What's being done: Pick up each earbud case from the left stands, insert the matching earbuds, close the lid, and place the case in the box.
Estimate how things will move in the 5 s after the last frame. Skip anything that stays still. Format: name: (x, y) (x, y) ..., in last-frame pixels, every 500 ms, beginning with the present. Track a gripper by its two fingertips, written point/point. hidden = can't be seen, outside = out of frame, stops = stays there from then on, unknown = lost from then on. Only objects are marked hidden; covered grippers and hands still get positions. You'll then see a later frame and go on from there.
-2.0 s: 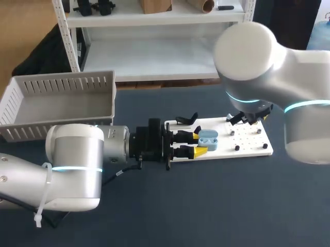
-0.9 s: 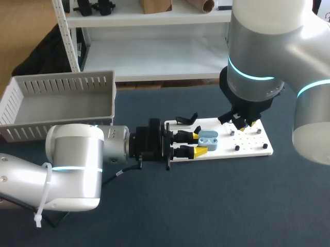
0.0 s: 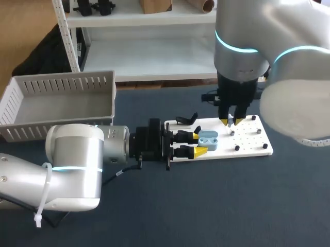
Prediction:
light blue earbud: (230, 122) (232, 127) (224, 130) (217, 135) (214, 136) (213, 136) (213, 136) (213, 136) (213, 139) stops
robot's right gripper: (229, 123)/(235, 122) (229, 127)/(236, 127) (221, 131)/(228, 131) (215, 135)/(222, 134) (213, 135)/(219, 135) (213, 136)/(219, 136) (212, 136)/(219, 136) (212, 137)/(219, 137) (210, 138)/(218, 137) (204, 132)/(218, 132) (228, 107)/(243, 110)

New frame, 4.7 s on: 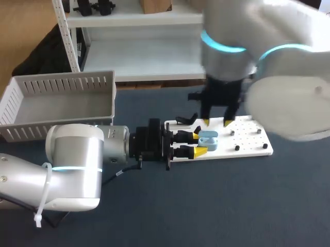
robot's right gripper: (212, 122)/(227, 123) (231, 105)/(245, 108) (225, 107)/(239, 110) (227, 111)/(239, 115) (227, 115)/(240, 119) (227, 117)/(239, 121) (225, 116)/(240, 121) (219, 113)/(246, 123) (220, 113)/(247, 123) (219, 103)/(245, 115) (226, 114)/(235, 118)

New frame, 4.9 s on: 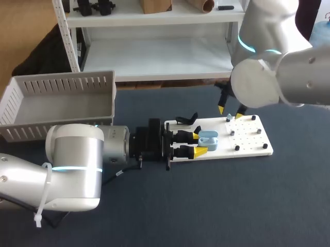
light blue earbud: (229, 117) (229, 117) (229, 117) (229, 116) (229, 115) (231, 113) (233, 111) (234, 109) (228, 107) (214, 123) (209, 129)
robot's right gripper: (224, 113)/(236, 118) (226, 116)/(236, 120) (227, 118)/(235, 121) (227, 118)/(233, 120) (228, 116)/(232, 118) (234, 106)/(239, 108) (236, 104)/(242, 105) (233, 111)/(239, 112) (227, 107)/(233, 107) (211, 125)/(217, 124) (205, 135)/(211, 134)

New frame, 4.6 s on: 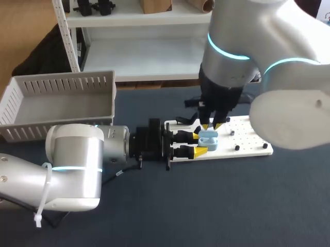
light blue earbud: (210, 127) (208, 130) (206, 134) (204, 136) stops
robot's right gripper: (208, 127)/(214, 127) (204, 135)/(211, 135) (201, 137)/(207, 137) (201, 136)/(207, 136) (201, 137)/(207, 136) (201, 137)/(207, 136) (202, 137)/(208, 136) (203, 137)/(209, 137) (203, 138)/(209, 138) stops

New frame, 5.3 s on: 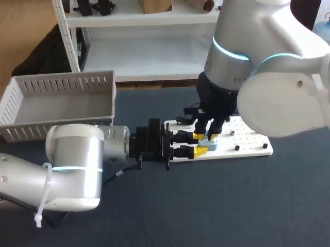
light blue earbud case: (208, 140) (208, 140) (208, 140) (208, 140) (208, 140) (208, 140) (208, 143) (208, 143) (208, 143) (200, 137) (186, 125)
robot's left gripper: (206, 141)/(207, 148) (206, 141)/(207, 148) (206, 141)/(207, 148) (206, 141)/(207, 148) (206, 141)/(207, 148) (206, 141)/(207, 148) (206, 141)/(207, 148) (206, 141)/(207, 148) (206, 141)/(207, 148) (205, 139)/(206, 146) (183, 125)/(184, 132)
robot's right gripper: (203, 139)/(209, 139) (200, 137)/(210, 136) (201, 123)/(226, 124) (215, 114)/(247, 120) (210, 123)/(242, 127) (210, 131)/(242, 133) (209, 135)/(243, 137) (218, 120)/(251, 125) (234, 122)/(264, 126) stops

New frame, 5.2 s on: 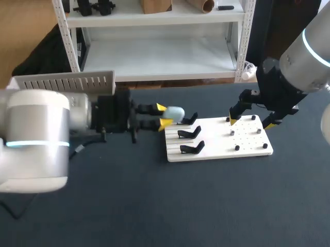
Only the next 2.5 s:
light blue earbud case: (173, 115) (145, 92) (118, 91) (93, 95) (84, 92) (86, 83)
robot's left gripper: (170, 113)/(171, 120) (140, 90)/(143, 97) (112, 91)/(116, 96) (85, 96)/(90, 99) (78, 94)/(83, 97) (82, 84)/(87, 87)

